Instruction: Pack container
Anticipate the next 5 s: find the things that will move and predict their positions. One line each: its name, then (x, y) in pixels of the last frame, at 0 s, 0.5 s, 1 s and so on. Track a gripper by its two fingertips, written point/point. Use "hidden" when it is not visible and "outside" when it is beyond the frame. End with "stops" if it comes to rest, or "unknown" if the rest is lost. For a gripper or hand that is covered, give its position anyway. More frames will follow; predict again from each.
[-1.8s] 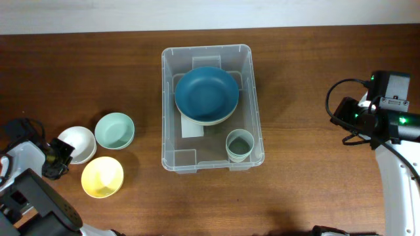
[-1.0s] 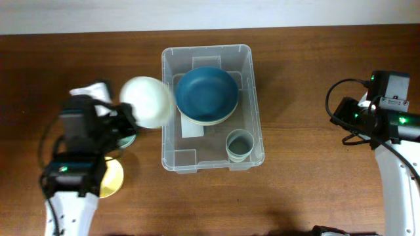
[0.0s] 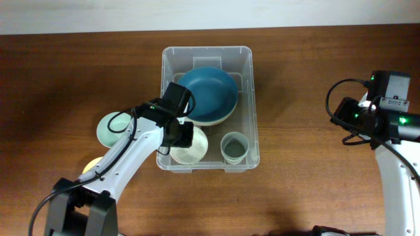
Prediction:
small mint green bowl: (116, 130) (116, 130) (116, 130) (116, 130) (119, 122) (123, 109) (171, 109) (191, 135) (188, 144) stops
robot's left gripper: (175, 139)/(187, 140) (113, 110)/(133, 105) (78, 115)/(93, 104) (91, 134)/(106, 123) (103, 134)/(104, 133) (113, 119)/(113, 119) (153, 111)/(153, 111) (172, 132)/(172, 132) (153, 133)/(186, 137) (86, 132)/(124, 117) (91, 175)/(119, 153)

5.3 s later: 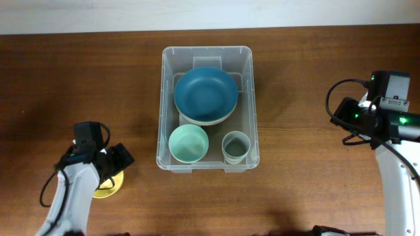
small yellow bowl: (102, 177) (102, 177) (103, 151) (149, 120) (179, 129) (188, 140) (189, 142) (189, 142) (187, 143) stops
robot's left gripper: (100, 179)/(126, 159) (111, 172)/(120, 165) (115, 139)/(115, 139) (178, 118)/(178, 118) (203, 135)/(203, 135) (188, 130)/(212, 136) (105, 116)/(142, 105) (110, 126)/(142, 115) (112, 128)/(144, 118) (103, 74)/(137, 72) (94, 84)/(132, 83)
robot's right gripper: (337, 113)/(356, 123) (337, 113)/(356, 123) (337, 113)/(356, 123) (337, 113)/(356, 123) (337, 113)/(356, 123) (337, 113)/(356, 123) (340, 107)/(340, 107) (271, 97)/(271, 97) (251, 96)/(254, 95) (274, 70)/(304, 67) (300, 68)/(337, 68)

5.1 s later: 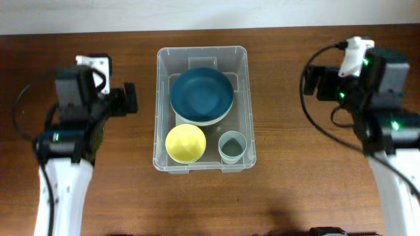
robot's left gripper: (92, 88)/(131, 87) (95, 130)/(136, 131) (104, 145)/(142, 146) (107, 157)/(144, 158) (107, 157)/(144, 158) (107, 158)/(144, 158) (107, 158)/(144, 158) (107, 157)/(144, 158) (107, 157)/(144, 158) (107, 158)/(144, 158) (108, 163)/(145, 164)
robot's right gripper: (306, 70)/(344, 71) (309, 137)/(348, 137) (302, 156)/(339, 157) (303, 158)/(340, 159) (308, 164)/(347, 164) (313, 136)/(353, 135) (305, 136)/(344, 135) (298, 144)/(333, 143) stops

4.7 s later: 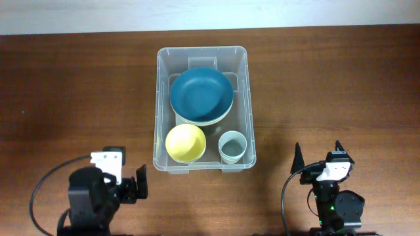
robot's left gripper: (108, 166)/(145, 166) (104, 143)/(142, 145) (112, 146)/(149, 152) stops

